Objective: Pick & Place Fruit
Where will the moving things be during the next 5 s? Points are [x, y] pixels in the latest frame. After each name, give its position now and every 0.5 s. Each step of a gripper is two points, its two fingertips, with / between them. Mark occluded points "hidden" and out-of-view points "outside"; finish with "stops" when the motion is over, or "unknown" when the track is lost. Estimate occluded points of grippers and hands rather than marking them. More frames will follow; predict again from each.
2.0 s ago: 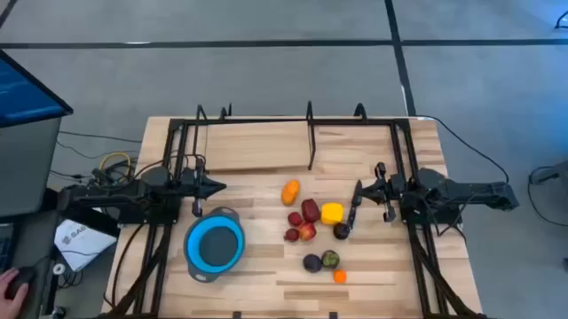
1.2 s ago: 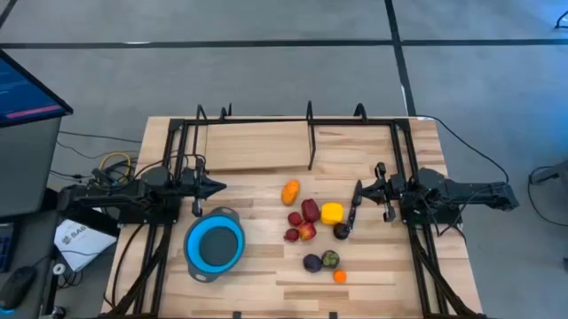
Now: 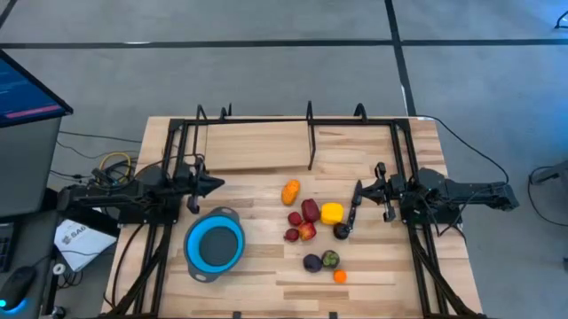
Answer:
blue and grey collapsible colander: [214, 245] [214, 245] [214, 245] [214, 245] [219, 230] [233, 192] [247, 154] [250, 139] [247, 138] [244, 138] [243, 137]
robot's left gripper: [225, 181]/[225, 181] [238, 185]/[238, 185] [235, 213]/[235, 219] [192, 211]/[202, 222] [202, 221]/[207, 225] [249, 197]/[249, 198] [238, 130]/[238, 131] [230, 126]/[231, 126] [229, 127]/[230, 128] [223, 123]/[226, 125] [216, 116]/[225, 121]

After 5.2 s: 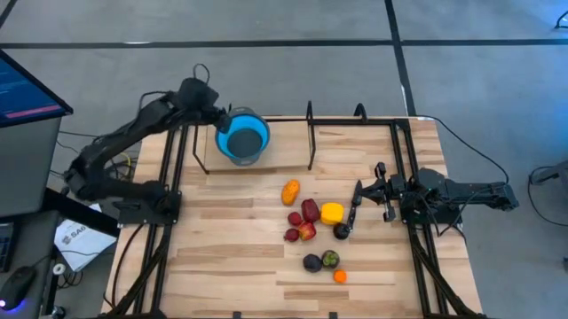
dark mangosteen with green cap: [330, 260] [330, 260] [330, 260] [330, 260] [330, 260] [330, 260] [330, 260] hidden [289, 209] [284, 208] [282, 208]
robot's left gripper: [219, 110]/[228, 115] [251, 156]/[252, 166] [253, 185]/[253, 194] [253, 184]/[253, 193] [253, 178]/[253, 187] [252, 179]/[253, 188] [252, 180]/[253, 189] [258, 186]/[259, 194] [276, 196]/[275, 215] [278, 194]/[279, 215] [279, 196]/[280, 214]
robot's right gripper: [357, 192]/[357, 192] [357, 192]/[357, 192] [379, 173]/[379, 173] [346, 194]/[346, 190] [338, 250]/[335, 231] [331, 270]/[327, 248] [332, 267]/[329, 250] [322, 244]/[320, 230] [285, 216]/[284, 202] [281, 215]/[281, 201] [279, 215]/[278, 201]

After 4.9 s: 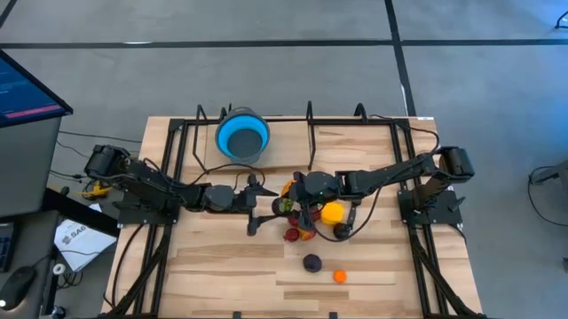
dark mangosteen with green cap: [282, 207] [282, 208] [283, 206] [283, 208] [277, 198] [257, 150] [247, 126] [246, 132] [244, 137] [242, 142] [241, 143]
robot's left gripper: [279, 194]/[280, 214] [280, 201]/[280, 213] [280, 201]/[280, 213] [280, 202]/[279, 214] [279, 201]/[279, 213] [249, 136]/[256, 145] [243, 126]/[252, 133] [241, 128]/[251, 136] [238, 126]/[251, 135] [238, 114]/[252, 126] [260, 154]/[265, 171]
robot's right gripper: [279, 215]/[278, 201] [278, 215]/[278, 200] [281, 216]/[281, 200] [281, 216]/[281, 201] [289, 221]/[289, 200] [283, 219]/[286, 197] [281, 216]/[284, 196] [281, 216]/[283, 197] [281, 216]/[283, 197] [291, 209]/[294, 189] [326, 217]/[331, 198]

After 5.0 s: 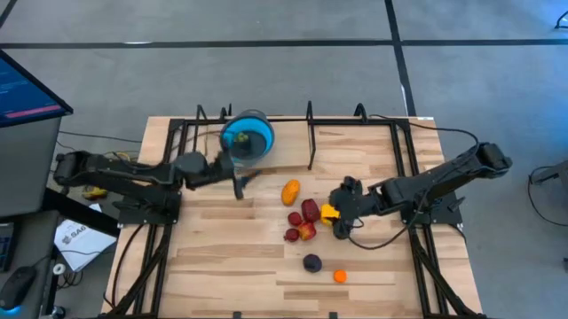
yellow bell pepper: [332, 214] [332, 213] [328, 212] [330, 211] [316, 208] [297, 214] [290, 217] [288, 214] [285, 219] [275, 212] [258, 144]
robot's left gripper: [260, 154]/[265, 171] [280, 180]/[283, 195] [281, 180]/[284, 195] [281, 181]/[284, 195] [285, 191]/[284, 208] [286, 201]/[281, 226] [289, 212]/[281, 235] [294, 209]/[287, 230] [293, 211]/[288, 228] [280, 216]/[275, 234] [257, 127]/[264, 142]
robot's right gripper: [326, 217]/[331, 198] [337, 219]/[341, 200] [327, 222]/[328, 202] [327, 220]/[328, 204] [308, 210]/[308, 192] [294, 225]/[286, 211] [289, 228]/[279, 218] [287, 223]/[277, 212] [287, 222]/[277, 211] [299, 213]/[294, 199] [293, 219]/[292, 201]

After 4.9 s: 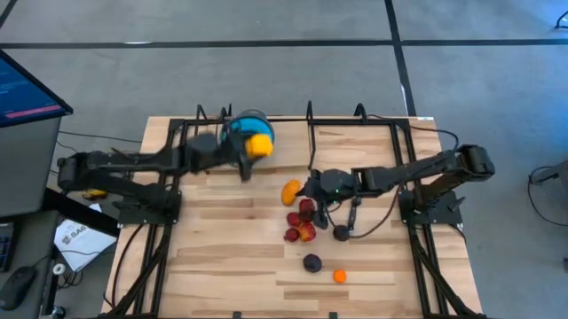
dark red bell pepper: [307, 210] [307, 210] [307, 210] [307, 210] [305, 208] [300, 204] [295, 200] [291, 198] [289, 198] [276, 188] [257, 146]
robot's left gripper: [260, 135]/[266, 152] [256, 127]/[264, 141] [252, 122]/[263, 137] [261, 131]/[268, 150] [276, 169]/[277, 188] [281, 176]/[282, 194] [284, 190]/[279, 209] [293, 186]/[290, 207] [294, 187]/[292, 204] [285, 188]/[283, 206] [252, 124]/[262, 138]
robot's right gripper: [295, 215]/[295, 197] [291, 222]/[290, 203] [292, 223]/[291, 204] [315, 217]/[318, 199] [303, 212]/[314, 202] [301, 215]/[309, 206] [297, 210]/[301, 197] [286, 201]/[288, 189] [286, 204]/[287, 192] [294, 214]/[296, 197] [284, 210]/[286, 191]

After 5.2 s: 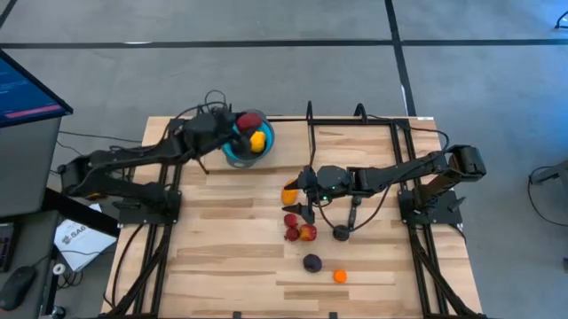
robot's left gripper: [247, 114]/[259, 125] [240, 115]/[254, 124] [238, 116]/[254, 126] [236, 111]/[254, 122] [256, 130]/[264, 149] [278, 166]/[282, 185] [289, 179]/[293, 197] [290, 188]/[298, 200] [291, 184]/[300, 197] [290, 196]/[298, 211] [284, 182]/[296, 194]
robot's right gripper: [282, 209]/[284, 189] [282, 208]/[284, 190] [282, 208]/[284, 190] [282, 208]/[284, 190] [282, 197]/[288, 179] [292, 201]/[301, 183] [318, 212]/[326, 193] [323, 205]/[335, 190] stops

